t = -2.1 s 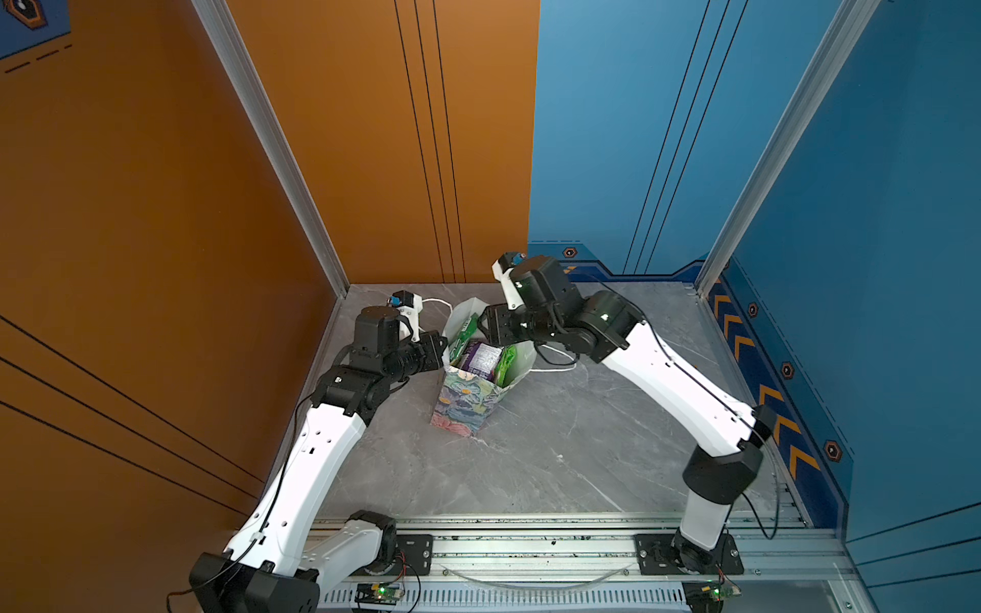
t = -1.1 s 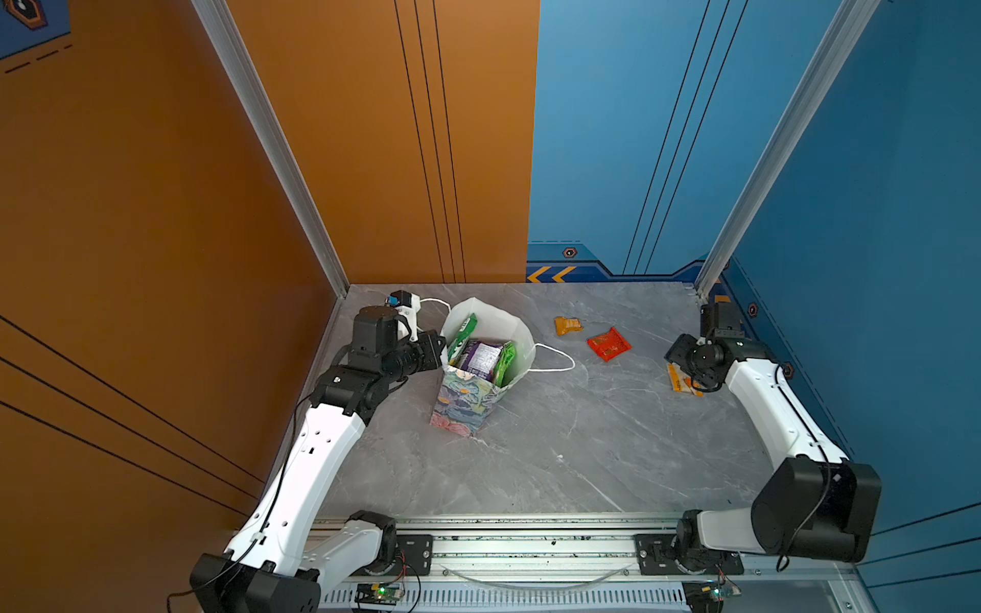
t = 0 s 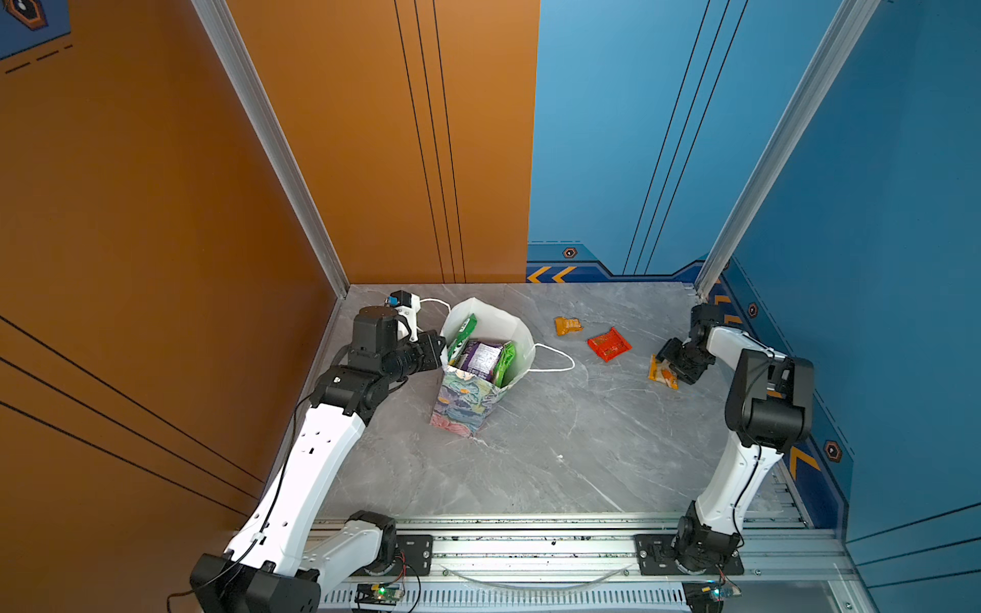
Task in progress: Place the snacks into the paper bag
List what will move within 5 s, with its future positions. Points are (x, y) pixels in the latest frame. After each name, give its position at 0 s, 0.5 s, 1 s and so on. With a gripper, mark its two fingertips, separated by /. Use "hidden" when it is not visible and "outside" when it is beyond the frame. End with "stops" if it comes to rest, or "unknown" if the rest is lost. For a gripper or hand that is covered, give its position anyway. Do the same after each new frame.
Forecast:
orange and white snack packet: (665, 374) (645, 372) (642, 372) (637, 355) (632, 337) (579, 313) (525, 307) (487, 325) (483, 326) (483, 338) (481, 345)
robot's right gripper: (657, 362)/(676, 376) (644, 368)/(657, 378) (645, 374)/(649, 377) (643, 377)/(646, 380) (634, 341)/(636, 342) (587, 305)/(590, 306) (525, 311)/(528, 311) (486, 329)/(488, 329) (484, 330)/(487, 330) (484, 336)/(492, 336) (481, 337)/(498, 336)

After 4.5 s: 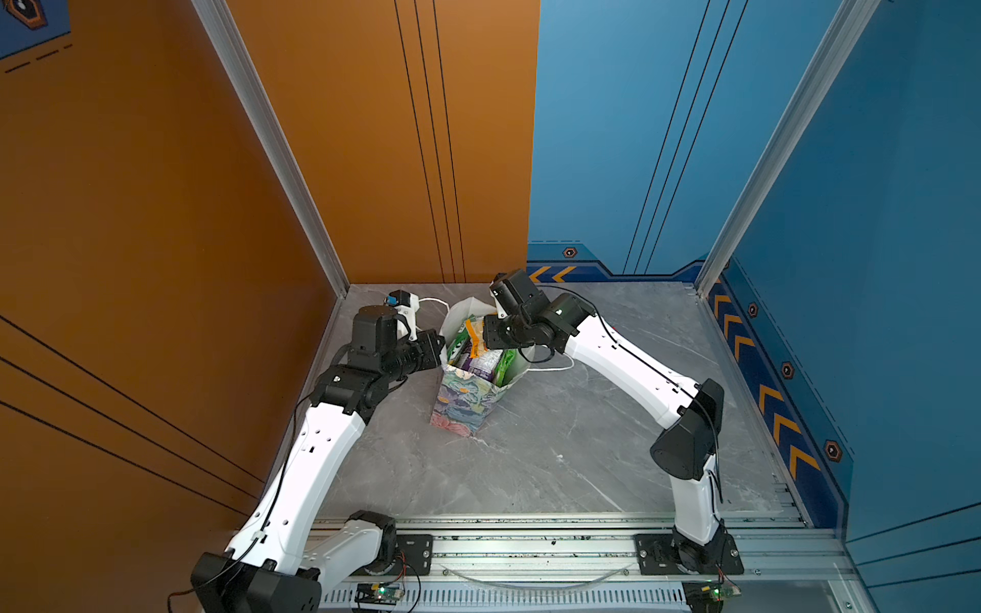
colorful paper bag: (480, 368) (480, 368) (480, 368) (480, 368) (477, 368) (485, 363) (512, 366) stops
orange and white snack packet: (483, 339) (480, 345) (478, 352) (477, 356) (474, 356) (479, 351) (503, 352) stops
robot's left gripper: (447, 338)/(447, 338) (447, 338)/(447, 338) (446, 338)/(447, 338) (446, 338)/(447, 338) (447, 338)/(447, 338) (446, 339)/(446, 339) (494, 347)/(494, 347) (501, 351)/(501, 351) (496, 351)/(496, 351) stops
robot's right gripper: (484, 336)/(493, 336) (481, 337)/(498, 336) (513, 331)/(532, 330) (520, 351)/(543, 350) (513, 359)/(526, 358) (514, 343)/(515, 343) (538, 332)/(539, 332) (543, 331)/(553, 332) (543, 319)/(565, 320) (591, 306)/(613, 312) (655, 331)/(670, 348)

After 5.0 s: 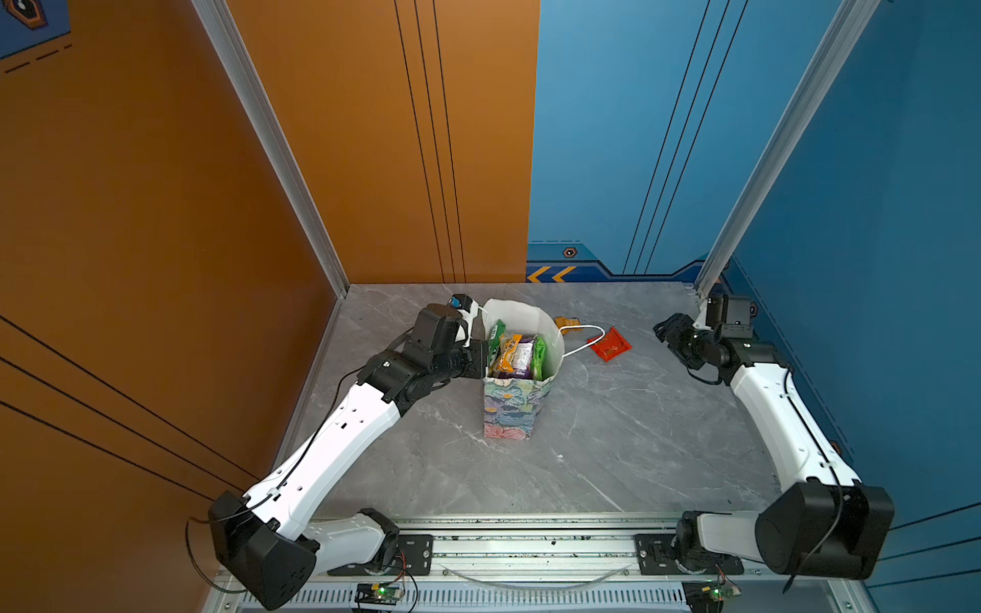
red snack packet: (609, 345) (609, 345) (609, 345) (609, 345) (609, 345) (612, 358) (616, 364) (625, 332) (634, 295) (585, 299) (537, 303)
robot's right gripper: (655, 328)/(671, 344) (635, 345)/(648, 361) (608, 345)/(622, 358) (607, 352)/(615, 359) (610, 354)/(611, 355) (615, 368)/(616, 369) (621, 374)/(622, 375) (629, 339)/(630, 340) (641, 298)/(642, 299) (579, 306)/(580, 306) (542, 320)/(543, 320)

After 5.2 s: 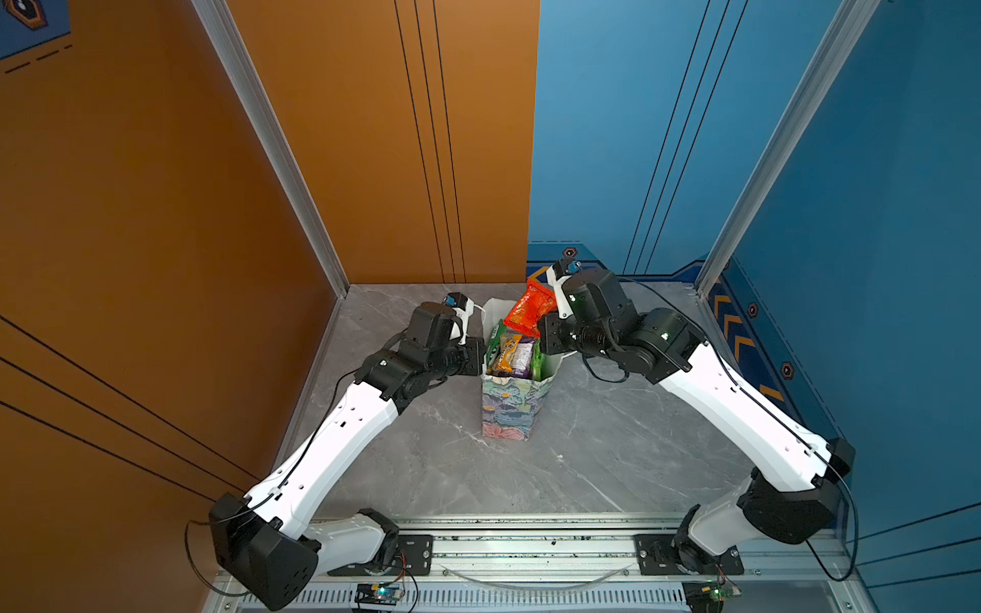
red snack packet: (532, 310) (515, 325) (503, 340) stops
robot's right gripper: (539, 325)/(540, 324) (525, 339)/(526, 338) (512, 350)/(517, 349) (508, 350)/(524, 344) (525, 328)/(549, 323) (598, 295)/(626, 300) (645, 294)/(670, 307) (617, 311)/(644, 324) (586, 314)/(614, 324) (565, 323)/(592, 330) (563, 323)/(587, 328)

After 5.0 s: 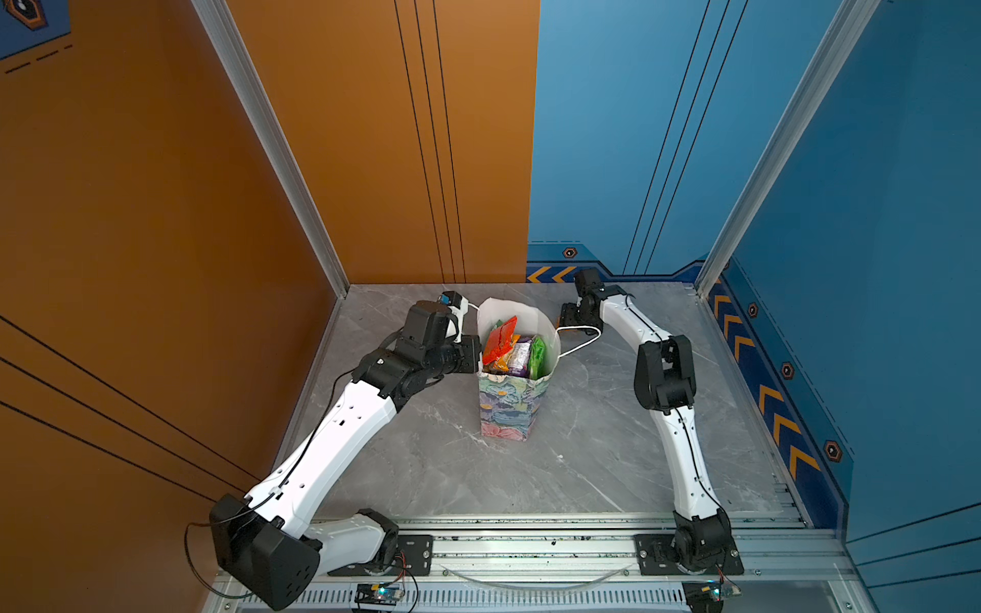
small yellow-orange snack packet: (569, 325) (567, 331) (579, 363) (589, 380) (596, 375) (609, 329) (599, 304) (542, 324) (504, 351) (501, 359) hidden
robot's right gripper: (563, 322)/(587, 327) (566, 327)/(579, 330) (583, 363)/(597, 366) (594, 385)/(608, 389) (601, 378)/(616, 383) (616, 333)/(632, 338) (609, 297)/(626, 300) (541, 327)/(559, 323) (513, 349)/(530, 342) (508, 359)/(525, 352) (503, 359)/(531, 346)

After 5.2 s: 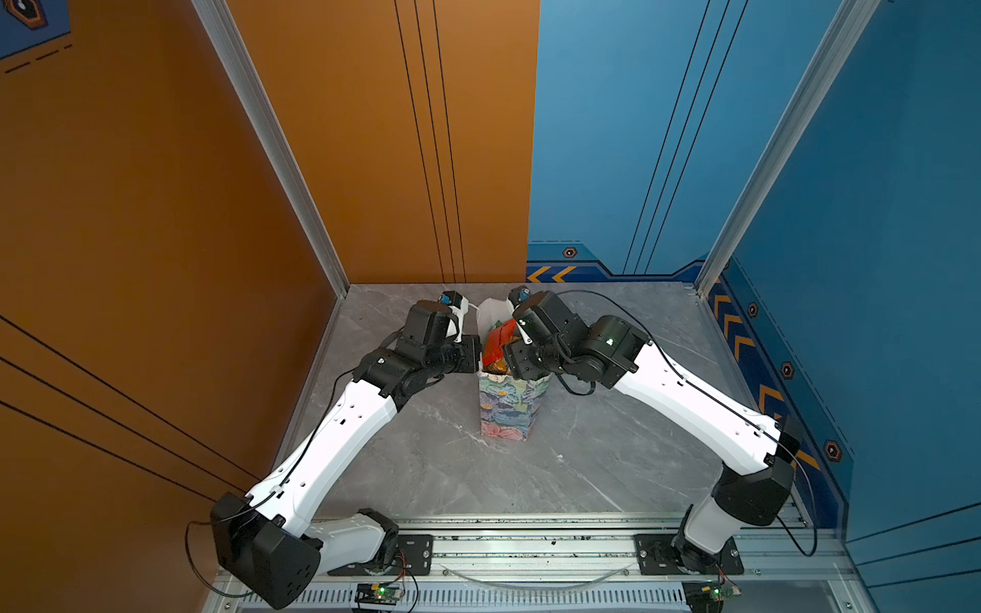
colorful paper bag: (513, 369) (513, 369) (513, 369) (514, 369) (533, 368) (572, 371) (581, 375) stops
orange and white snack packet: hidden (504, 359) (504, 359) (506, 357) (526, 356) (564, 360) stops
red snack packet: (500, 342) (500, 342) (500, 342) (500, 341) (519, 339) (559, 342) stops
small yellow-orange snack packet: hidden (516, 371) (517, 371) (517, 370) (537, 369) (577, 374) stops
robot's left gripper: (484, 345)/(485, 345) (484, 345)/(485, 345) (484, 345)/(485, 345) (486, 345)/(486, 345) (507, 346)/(507, 346) (552, 355)/(552, 355) (542, 350)/(558, 351) (516, 339)/(557, 340) (450, 334)/(491, 331) (385, 364)/(424, 349) (362, 374)/(398, 358)
robot's right gripper: (506, 356)/(534, 343) (531, 336)/(564, 327) (549, 338)/(581, 334) (550, 354)/(557, 353) (563, 345)/(564, 345) (611, 351)/(611, 351) (605, 349)/(616, 351) (603, 344)/(629, 348) (607, 336)/(641, 341) (672, 318)/(708, 330) (691, 361)/(724, 380)

